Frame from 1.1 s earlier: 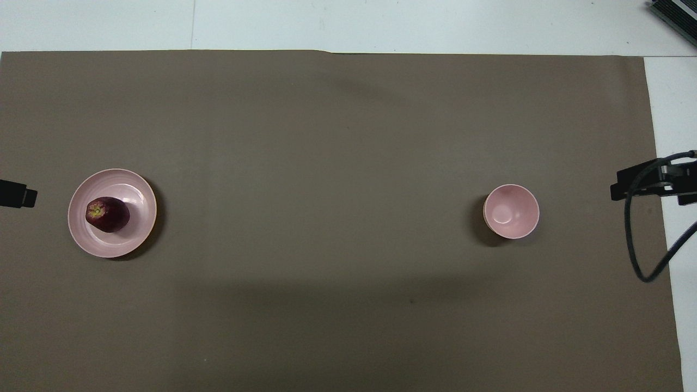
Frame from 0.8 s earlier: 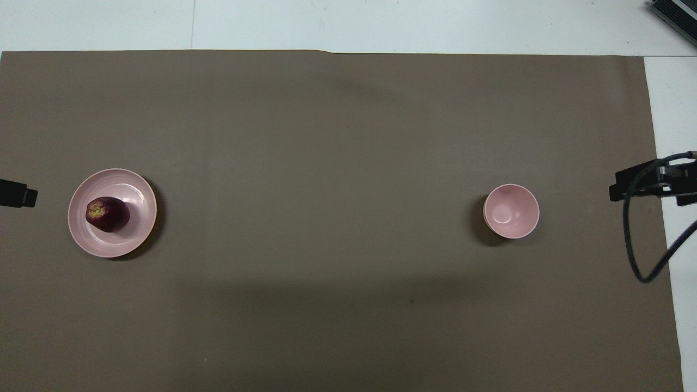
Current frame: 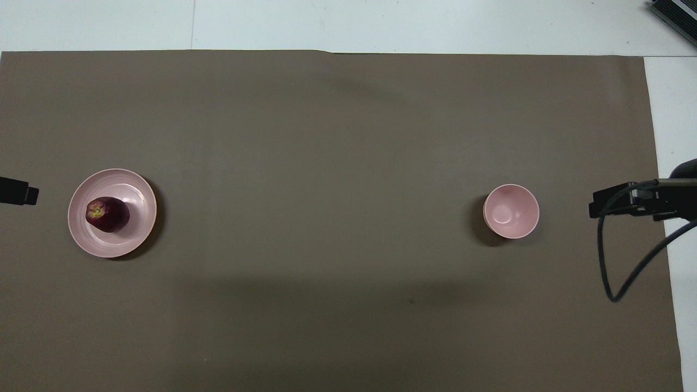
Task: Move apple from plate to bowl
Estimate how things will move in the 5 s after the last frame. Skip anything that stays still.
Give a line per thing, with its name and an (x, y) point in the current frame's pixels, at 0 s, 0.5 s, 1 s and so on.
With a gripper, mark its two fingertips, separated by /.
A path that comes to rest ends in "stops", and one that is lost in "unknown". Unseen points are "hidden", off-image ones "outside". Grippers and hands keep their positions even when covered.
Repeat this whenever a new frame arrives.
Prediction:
dark red apple: (108, 215) (108, 215) (108, 215) (108, 215) (108, 215) (107, 213) (108, 201) (167, 195) (239, 202) (285, 198) (303, 198)
robot's left gripper: (31, 196)/outside (82, 198)/(27, 192) (80, 198)/(30, 193) (80, 197)/(33, 191) (109, 201)/(67, 195) (120, 210)/(87, 206) (111, 196)/(83, 191) (178, 190)/(153, 188) (247, 194)/(225, 196) (290, 188)/(267, 191) (308, 190)/(284, 193)
robot's right gripper: (651, 214)/(592, 211) (590, 214)/(537, 212) (504, 222)/(458, 218) (436, 225)/(396, 213) (398, 232)/(363, 210) (370, 232)/(342, 201) (357, 232)/(330, 199) (344, 228)/(319, 193) (339, 229)/(319, 189) (318, 222)/(306, 177) (309, 217)/(301, 176)

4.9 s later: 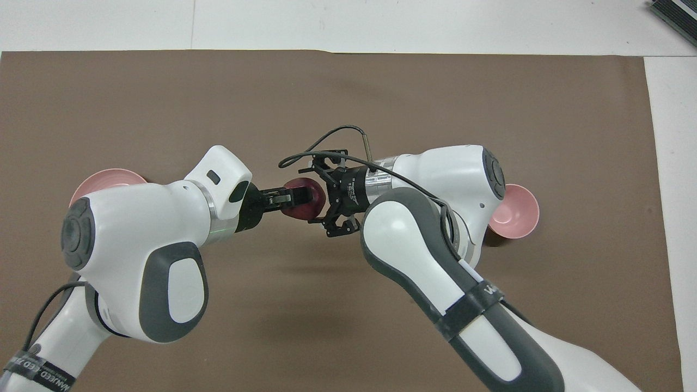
dark red apple: (303, 198) (304, 197) (306, 195) (323, 196) (358, 200) (421, 206) (471, 206) (491, 211) (507, 215) stops
robot's left gripper: (307, 191)/(283, 194) (306, 188)/(283, 192) (313, 183)/(275, 190) (279, 176)/(236, 174) (195, 164)/(147, 151) (93, 156)/(29, 138) (68, 199)/outside (68, 206)/outside (62, 203)/outside (56, 202)/outside (53, 201)/outside
robot's right gripper: (311, 218)/(302, 174) (307, 215)/(300, 180) (310, 212)/(303, 177) (331, 208)/(316, 176) (376, 200)/(350, 179) (438, 196)/(404, 194) (493, 191)/(461, 194) (532, 198)/(502, 203) (524, 203)/(492, 209) (565, 178)/(520, 182) (631, 172)/(576, 172)

